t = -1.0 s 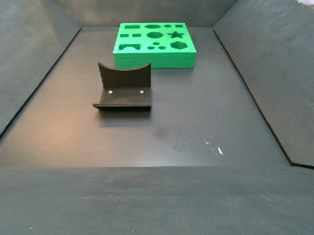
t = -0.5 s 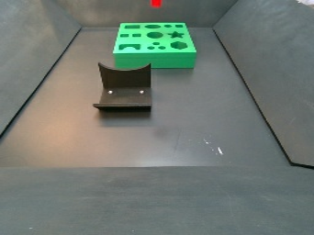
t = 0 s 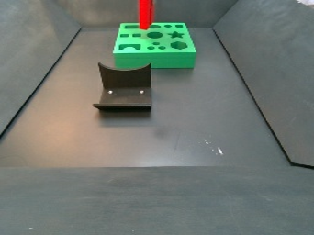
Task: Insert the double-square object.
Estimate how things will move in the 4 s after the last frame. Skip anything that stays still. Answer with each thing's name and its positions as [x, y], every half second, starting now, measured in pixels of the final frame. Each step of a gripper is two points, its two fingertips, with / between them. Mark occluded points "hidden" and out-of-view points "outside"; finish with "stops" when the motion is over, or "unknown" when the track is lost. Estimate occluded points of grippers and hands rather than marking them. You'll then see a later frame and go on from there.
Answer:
red double-square peg: [146, 9] [137, 14] [131, 16] [129, 16] [129, 16] [130, 16] [128, 17] [129, 18] [132, 26]
robot gripper: [154, 5]/[146, 4] [146, 11]/[138, 9] [141, 15]/[134, 12] [138, 16]/[133, 13] [137, 16]/[134, 13] [137, 16]/[136, 13] [135, 17]/[135, 14] [136, 18]/[136, 14] [140, 25]/[139, 22]

